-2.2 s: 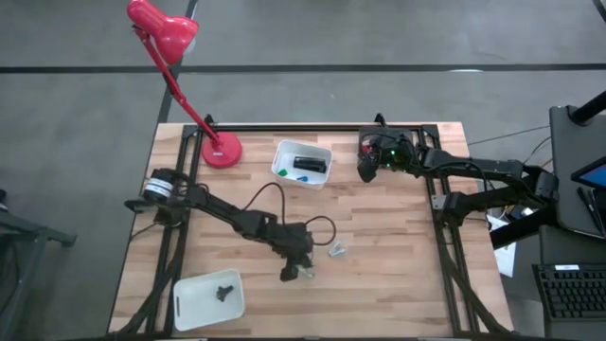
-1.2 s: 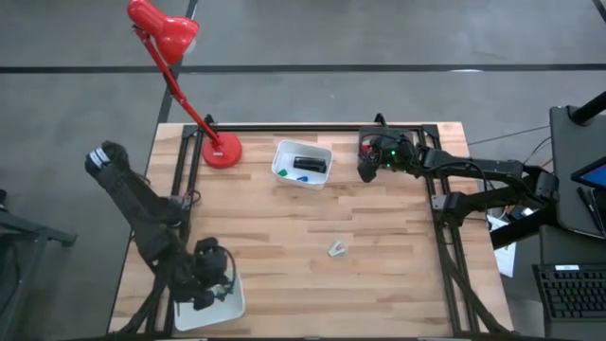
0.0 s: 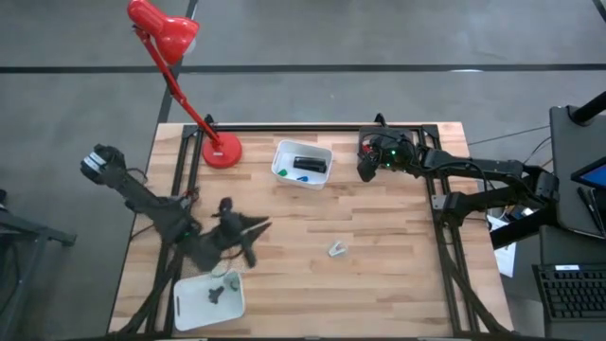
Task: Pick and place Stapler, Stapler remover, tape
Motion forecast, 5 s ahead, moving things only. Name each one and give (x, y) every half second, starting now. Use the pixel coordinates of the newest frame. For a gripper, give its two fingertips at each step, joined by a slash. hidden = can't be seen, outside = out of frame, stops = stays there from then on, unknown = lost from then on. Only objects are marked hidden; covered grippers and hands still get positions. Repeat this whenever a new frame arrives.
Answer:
pale blue staple remover: (337, 249) (337, 249) (337, 249) (337, 249) (337, 249) (337, 249) (338, 249) (338, 248) (312, 258) (260, 281) hidden
robot's left gripper: (264, 216)/(267, 220) (315, 217)/(317, 221) (334, 225)/(338, 236) (335, 231)/(340, 242) (335, 233)/(339, 244) (335, 234)/(339, 244) (337, 236)/(340, 242) (339, 239)/(339, 240) (317, 250)/(317, 250) (270, 273)/(270, 273) (226, 287)/(226, 288)

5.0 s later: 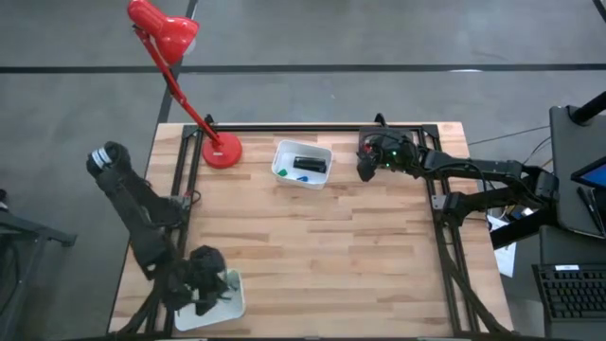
robot's left gripper: (226, 287)/(226, 288) (225, 288)/(225, 289) (236, 260)/(236, 266) (273, 227)/(273, 227) (287, 196)/(287, 196) (262, 199)/(262, 199) (249, 199)/(249, 200) stops
robot's right gripper: (357, 154)/(364, 147) (355, 151)/(363, 144) (355, 152)/(363, 144) (350, 157)/(353, 151) (346, 159)/(346, 159) (355, 163)/(355, 163) (368, 173)/(368, 173) (377, 174)/(377, 174) stops

